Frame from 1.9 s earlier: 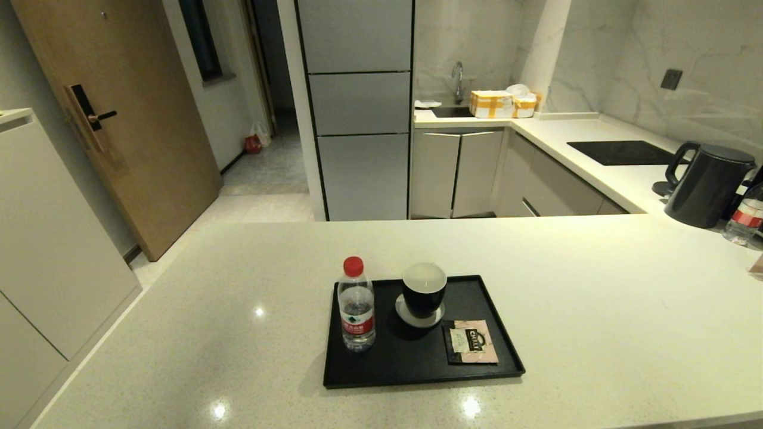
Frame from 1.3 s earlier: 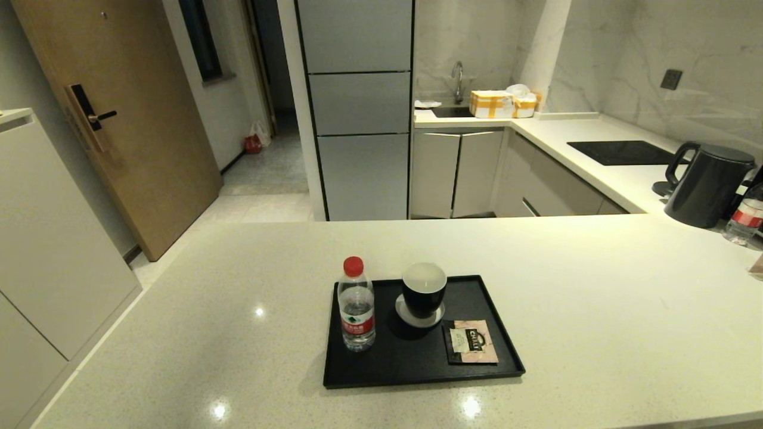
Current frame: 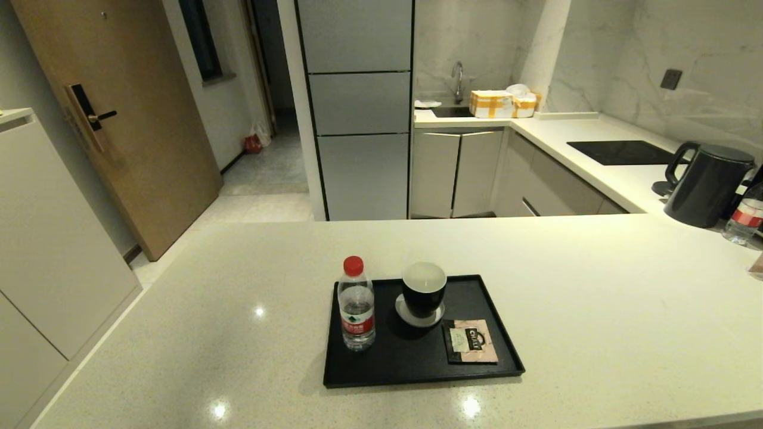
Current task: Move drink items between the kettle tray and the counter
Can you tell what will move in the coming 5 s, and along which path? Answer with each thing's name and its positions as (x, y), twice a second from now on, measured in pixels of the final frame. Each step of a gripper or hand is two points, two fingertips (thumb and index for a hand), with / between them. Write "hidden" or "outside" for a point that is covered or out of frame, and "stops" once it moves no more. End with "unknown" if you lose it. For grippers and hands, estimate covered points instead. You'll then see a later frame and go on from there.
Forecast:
robot's right gripper: outside (675, 384)/(676, 383) (625, 358)/(626, 358) (583, 352)/(585, 351) (557, 343)/(562, 342) (530, 339)/(555, 334) (481, 323)/(519, 309) (462, 322)/(500, 300) (438, 321)/(476, 297) (424, 310)/(463, 292) (419, 311)/(459, 294)

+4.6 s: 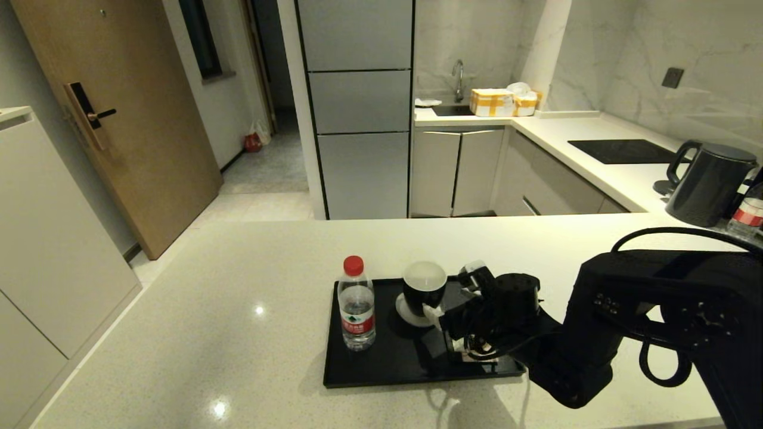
robot's right gripper: (424, 310)/(463, 292) (419, 312)/(458, 295) (414, 313)/(453, 295) (404, 304)/(443, 286) (398, 297)/(437, 280) (397, 297)/(436, 281) (395, 294)/(434, 279) (396, 295)/(434, 279) (399, 297)/(438, 282) stops

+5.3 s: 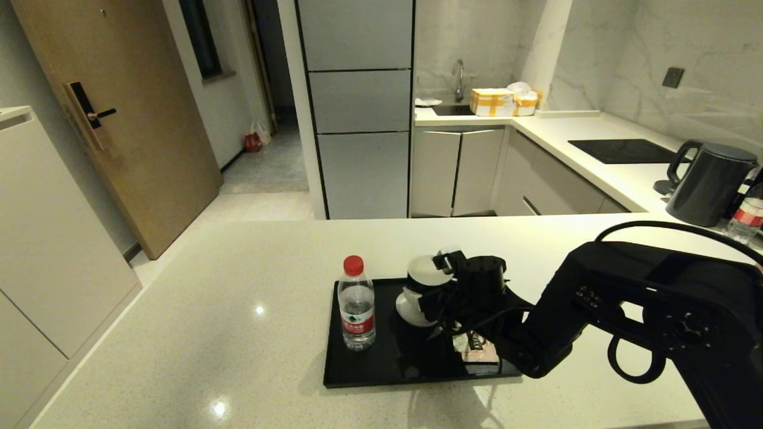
black cup with white interior: (429, 282) (455, 267) (503, 266) (539, 276) (547, 289) stops
human hand on the left: outside (287, 74)/(286, 77) (274, 79)/(271, 83) (267, 82)/(264, 86) (252, 93)/(249, 97) (215, 106)/(211, 110) outside (169, 149)/(166, 156) (165, 147)/(162, 154) (162, 147)/(159, 155) outside
human hand on the right: outside outside outside outside outside (285, 110)/(287, 115) (184, 104)/(180, 109) outside outside outside outside
robot's right gripper: (406, 294)/(440, 280) (427, 276)/(463, 266) (480, 269)/(518, 267) (518, 276)/(558, 279) (523, 293)/(563, 296) (524, 298)/(564, 301) (524, 298)/(563, 301) (522, 299)/(564, 302) (520, 299)/(566, 302) (524, 301)/(573, 304) (533, 311)/(585, 313)

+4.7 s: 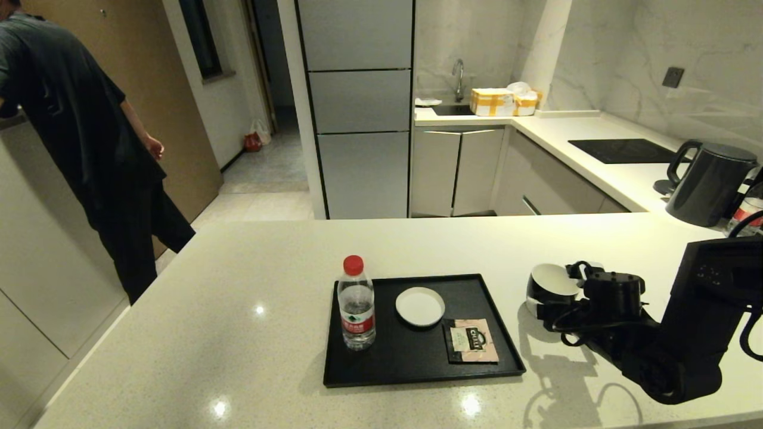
robot's right gripper: (527, 304)/(577, 307) (535, 315)/(587, 317) (537, 331)/(549, 329) (519, 319)/(520, 318) (498, 313)/(499, 313) (491, 338)/(517, 330) (476, 346)/(516, 333) (464, 358)/(506, 344) (458, 348)/(502, 334) (458, 344)/(504, 328) (446, 349)/(492, 331)

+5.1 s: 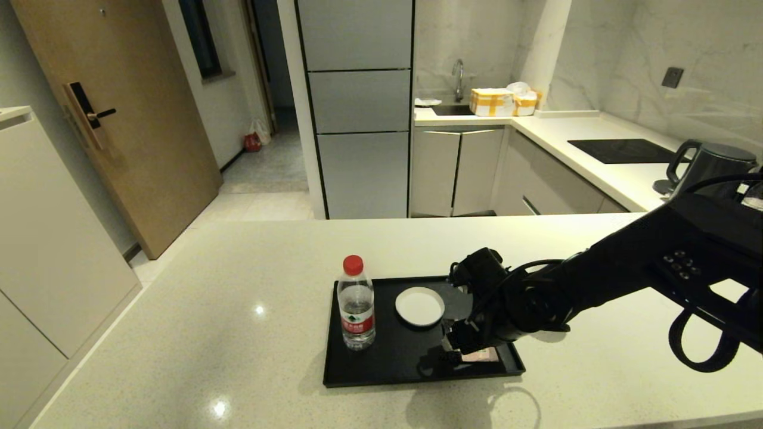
pink and black sachet: (470, 341) (470, 341) (470, 341) (470, 341) (470, 341) (460, 338) (452, 336) (448, 337) (427, 344) stops
robot's right gripper: (446, 349)/(492, 332) (447, 350)/(493, 333) (446, 349)/(493, 333) (444, 349)/(490, 335) (444, 350)/(491, 337) (450, 349)/(485, 339) (467, 343)/(468, 342) (469, 342)/(470, 342) (478, 324)/(479, 323) (471, 327)/(472, 326) (443, 334)/(445, 333)

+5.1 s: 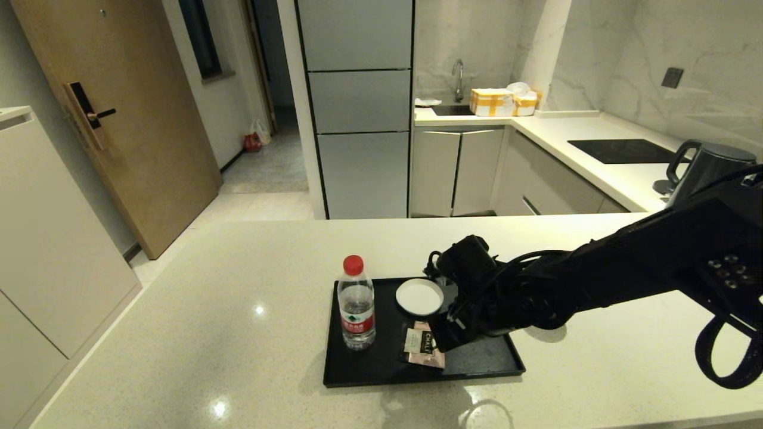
human hand on the right: outside outside outside outside outside outside outside outside outside (79, 281)/(73, 287) (203, 151)/(207, 156)
robot's right gripper: (441, 335)/(442, 335) (430, 336)/(432, 336) (424, 349)/(445, 339) (425, 361)/(462, 344) (417, 357)/(462, 340) (418, 358)/(465, 342) (410, 353)/(457, 338) (400, 346)/(447, 332) (406, 353)/(454, 339) (409, 354)/(457, 342) (402, 356)/(450, 343)

